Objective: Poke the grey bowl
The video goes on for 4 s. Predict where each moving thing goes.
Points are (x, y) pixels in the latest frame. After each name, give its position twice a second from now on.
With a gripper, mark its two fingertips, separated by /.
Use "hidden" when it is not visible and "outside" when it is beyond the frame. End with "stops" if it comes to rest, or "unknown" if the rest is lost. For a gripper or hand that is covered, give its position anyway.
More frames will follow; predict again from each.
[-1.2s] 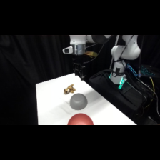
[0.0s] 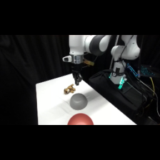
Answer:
robot gripper: (76, 84)/(78, 85) (77, 87)/(77, 87) (78, 91)/(78, 91) (78, 94)/(79, 95) (79, 96)/(79, 97) (79, 94)/(79, 95) (78, 89)/(79, 90) (76, 82)/(78, 86) (73, 76)/(77, 81)

